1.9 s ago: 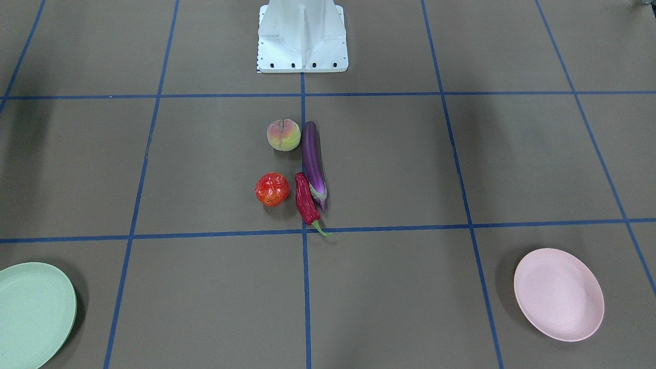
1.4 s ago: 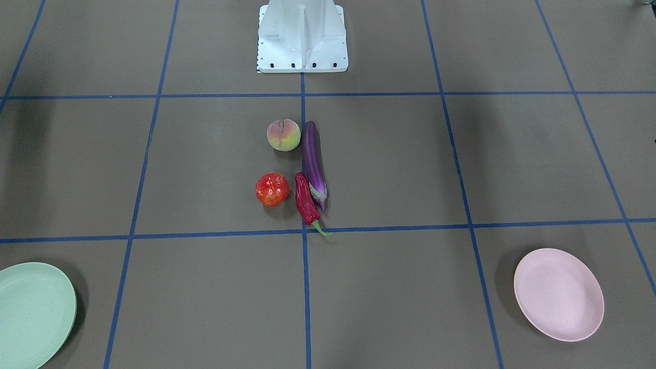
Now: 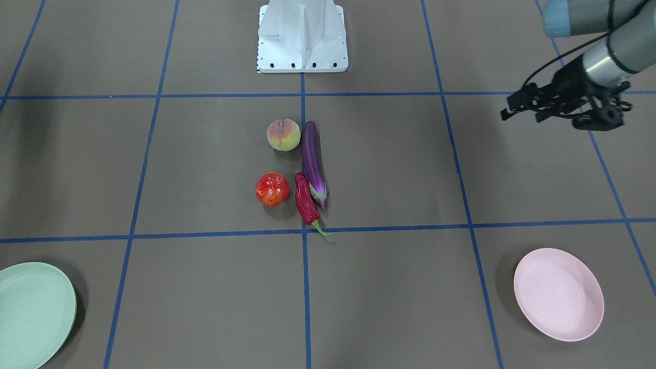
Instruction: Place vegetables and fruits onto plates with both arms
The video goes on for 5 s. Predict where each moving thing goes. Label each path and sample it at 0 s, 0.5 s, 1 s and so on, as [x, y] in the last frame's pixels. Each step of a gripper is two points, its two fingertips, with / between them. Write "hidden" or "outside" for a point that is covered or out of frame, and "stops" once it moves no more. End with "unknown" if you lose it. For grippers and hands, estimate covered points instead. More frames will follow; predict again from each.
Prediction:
purple eggplant: [314, 165] [314, 165] [314, 165] [314, 165] [314, 165] [314, 165] [382, 188] [466, 215] [545, 240] [576, 260] [582, 281]
robot's left gripper: [536, 122]/[504, 119] [405, 133]/[370, 128] [348, 143]/[314, 140] [335, 150]/[301, 148] [331, 161]/[298, 160] [319, 164]/[297, 164] [335, 177]/[321, 178] [445, 209]/[431, 210] [551, 238]/[537, 239] [572, 253]/[558, 255] [582, 279]/[566, 282]
robot's right gripper: outside outside outside outside outside outside outside [27, 151]/outside [179, 163]/[143, 168] [261, 169]/[226, 170] [278, 184]/[243, 183]

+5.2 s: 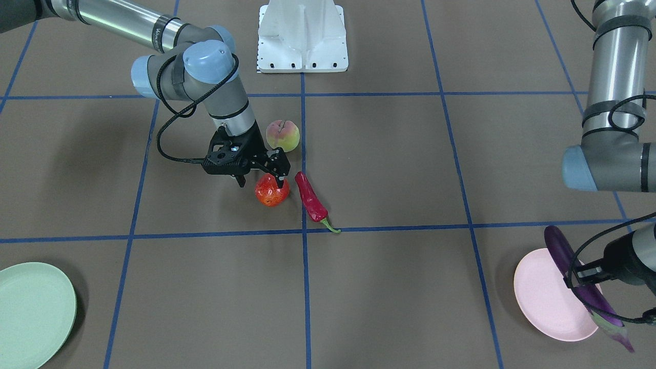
purple eggplant: [584, 288] [584, 288] [581, 288] [577, 288] [573, 288] [567, 289] [564, 289] stops
red chili pepper: [313, 202] [313, 202] [313, 202] [313, 202] [313, 202] [313, 202] [313, 202] [313, 202] [313, 202] [324, 209] [356, 227]
round red fruit: [272, 190] [272, 190] [250, 204] [228, 218] [187, 242] [71, 302] [33, 314] [12, 316] [0, 324] [0, 335] [2, 330]
robot's left gripper: [582, 281]/[566, 284] [581, 281]/[566, 284] [582, 280]/[567, 284] [580, 283]/[565, 287] [577, 284]/[556, 289] [568, 290]/[528, 303] [463, 255]/[427, 272] [356, 205]/[323, 224] [325, 188]/[294, 206] [320, 187]/[293, 203] [312, 198]/[303, 203]
robot's right gripper: [280, 187]/[245, 186] [288, 194]/[253, 192] [288, 194]/[257, 192] [284, 199]/[254, 196] [205, 248]/[170, 244] [95, 309]/[57, 300] [16, 337]/outside outside outside [1, 328]/outside [27, 294]/outside

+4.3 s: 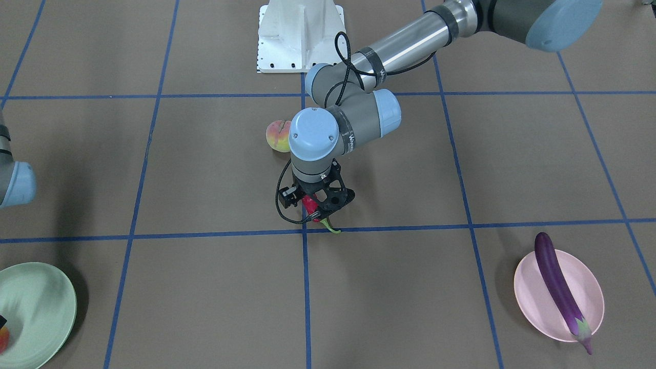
red chili pepper: [313, 202] [344, 220] [376, 238] [418, 258] [493, 281] [554, 301] [548, 303] stops
robot's left gripper: [322, 186]/[292, 203] [313, 193]/[301, 200] [327, 212]/[317, 218] [424, 250]/[413, 255] [522, 278]/[509, 282] [553, 292]/[540, 295] [570, 293]/[541, 300] [571, 292]/[530, 303] [560, 291]/[520, 302] [544, 276]/[504, 287] [537, 245]/[498, 256]
robot's right gripper: outside [16, 313]/outside [66, 245]/[24, 238] [165, 187]/[130, 182] [209, 153]/[175, 149] [233, 139]/[200, 136] [251, 127]/[218, 125] [266, 118]/[234, 116] [283, 119]/[251, 118] [292, 125]/[261, 123] [296, 133]/[265, 130]

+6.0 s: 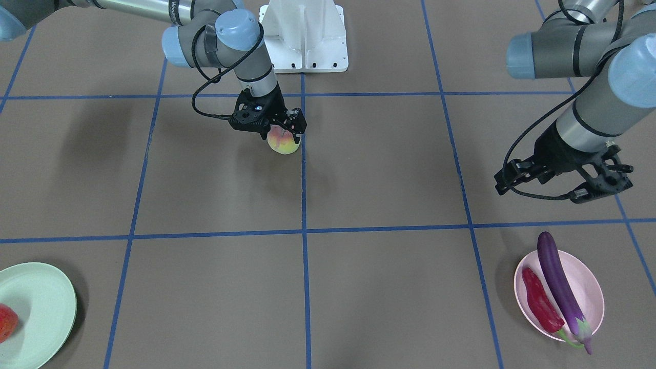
pink-green peach: [284, 137] [240, 166] [196, 194] [144, 226] [71, 272] [29, 289] [17, 280] [16, 285] [18, 294] stops
robot's left gripper: [537, 184]/[498, 193] [537, 173]/[499, 182] [551, 154]/[512, 158] [590, 132]/[548, 130] [609, 124]/[567, 120] [609, 124]/[567, 120] [608, 125]/[566, 120] [609, 121]/[566, 116] [623, 113]/[578, 108] outside/[635, 108] outside
robot's right gripper: [297, 142]/[267, 138] [302, 140]/[275, 137] [268, 160]/[237, 155] [157, 234]/[118, 229] [71, 290]/[29, 284] [56, 301]/[15, 294] [39, 306]/outside outside outside outside outside

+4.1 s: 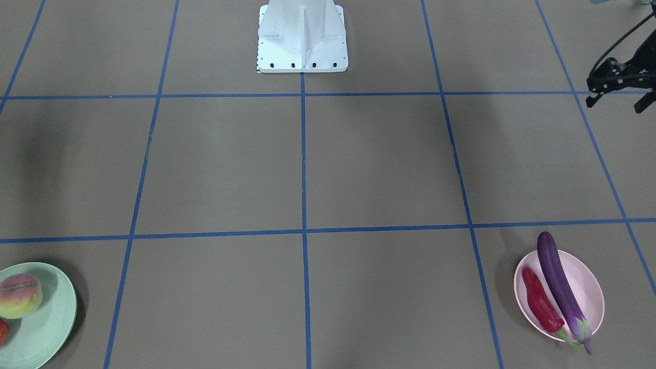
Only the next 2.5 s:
robot's left gripper: [635, 112]/[590, 106] outside/[649, 111] outside outside outside outside

